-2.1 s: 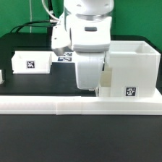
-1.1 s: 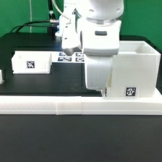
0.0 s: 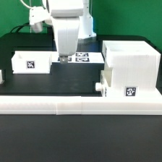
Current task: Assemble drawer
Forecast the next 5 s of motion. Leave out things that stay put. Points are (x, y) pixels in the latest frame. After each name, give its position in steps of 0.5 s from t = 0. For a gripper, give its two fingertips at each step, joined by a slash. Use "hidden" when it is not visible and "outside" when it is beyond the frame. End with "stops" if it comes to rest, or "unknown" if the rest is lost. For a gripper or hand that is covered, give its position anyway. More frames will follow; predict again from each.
white drawer with knob: (32, 62) (32, 62) (32, 62) (32, 62) (32, 62) (32, 62) (32, 62) (32, 62) (36, 62) (39, 56) (42, 49)
gripper: (63, 60)/(59, 48) (64, 59)/(62, 47) (55, 59)/(63, 50) (38, 54)/(53, 49) (36, 54)/(56, 51) (40, 58)/(61, 58) (40, 63)/(61, 63) (43, 64)/(59, 63) (50, 63)/(52, 63) (52, 60)/(53, 60) (56, 48)/(58, 48)

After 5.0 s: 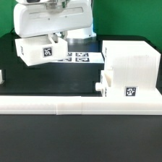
white drawer with knob: (42, 49) (44, 53) (53, 58) (60, 61) (65, 65) (72, 68) (76, 69) (80, 69) (84, 69) (87, 68) (86, 69)
gripper: (56, 48)/(58, 48) (58, 51)/(59, 51) (59, 54)/(60, 53) (59, 57)/(60, 56) (62, 63)/(62, 62) (67, 65)/(67, 65) (67, 66)/(67, 65) (73, 64)/(73, 63) (74, 64)/(74, 63) (77, 64)/(77, 63) (76, 64)/(76, 63)

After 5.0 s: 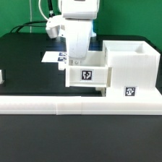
white drawer with knob: (86, 69) (86, 70) (87, 70) (89, 70) (90, 70) (91, 70) (91, 70) (93, 70) (98, 70) stops
gripper: (76, 64)/(76, 63) (76, 65)/(76, 64) (77, 64)/(77, 63) (77, 66)/(77, 65) (79, 66)/(79, 65) (80, 66)/(80, 65) (81, 66)/(81, 66) (81, 67)/(80, 66) (84, 67)/(84, 67) (86, 68)/(84, 63) (82, 57)/(78, 48)

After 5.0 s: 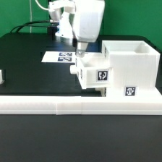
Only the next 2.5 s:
white drawer with knob: (98, 70) (98, 70) (98, 70) (107, 70) (115, 70) (121, 70)
gripper: (82, 57)/(78, 48) (66, 55)/(63, 46) (56, 65)/(52, 55) (73, 70)/(68, 59) (92, 74)/(87, 62) (70, 71)/(67, 59)

